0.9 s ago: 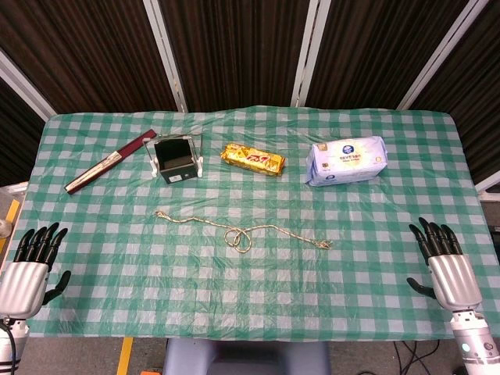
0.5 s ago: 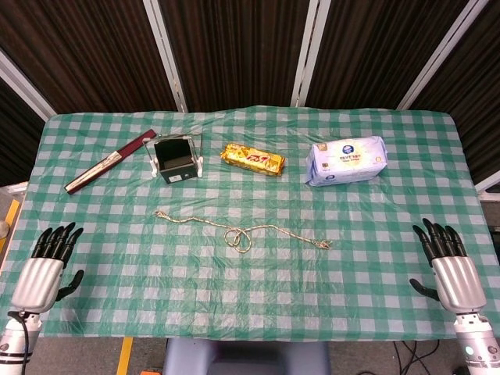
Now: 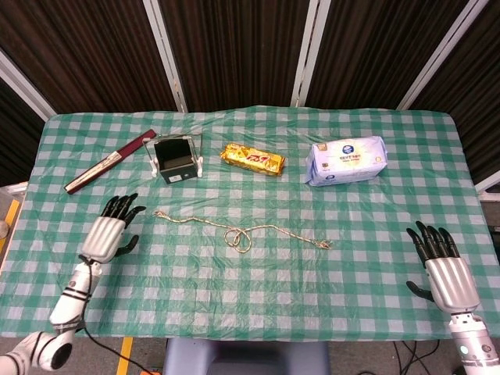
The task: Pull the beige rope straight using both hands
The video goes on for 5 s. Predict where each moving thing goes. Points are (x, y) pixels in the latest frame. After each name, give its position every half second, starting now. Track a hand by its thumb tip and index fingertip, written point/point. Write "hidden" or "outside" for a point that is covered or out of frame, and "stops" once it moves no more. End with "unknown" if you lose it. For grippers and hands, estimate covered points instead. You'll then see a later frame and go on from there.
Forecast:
left robot hand: (137, 236)/(145, 208) (172, 225)/(178, 210) (172, 222)/(176, 215) (172, 220)/(173, 216) (170, 220)/(171, 216) (165, 223)/(166, 219) (159, 228)/(161, 223) (156, 227)/(158, 223) (159, 227)/(160, 223) (158, 226)/(159, 222) (152, 225)/(154, 221)
right robot hand: (407, 283)/(407, 229) (406, 286)/(405, 232) (407, 286)/(406, 232) (407, 286)/(405, 232) (405, 287)/(402, 233) (377, 281)/(366, 238) (329, 263)/(322, 247) (309, 250)/(303, 237) (307, 245)/(302, 233) (308, 243)/(305, 237) (316, 239)/(314, 233)

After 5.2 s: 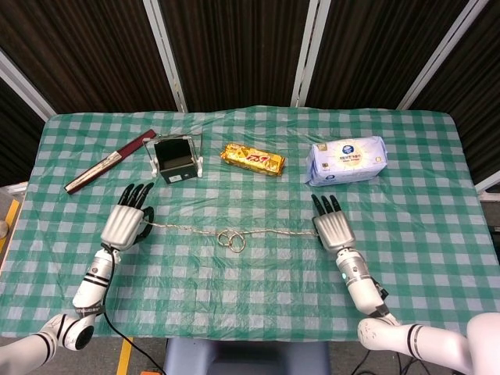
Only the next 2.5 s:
beige rope: (232, 233) (240, 233) (252, 234) (258, 244) (255, 240) (255, 240)
left robot hand: (150, 224)/(152, 220) (123, 227)/(123, 223) (112, 236)/(113, 232) (117, 242)/(119, 238) (122, 243)/(130, 227) (103, 250)/(107, 214)
right robot hand: (320, 237)/(317, 232) (358, 232)/(356, 227) (392, 237)/(391, 231) (398, 245)/(397, 239) (392, 248)/(389, 239) (402, 251)/(399, 218)

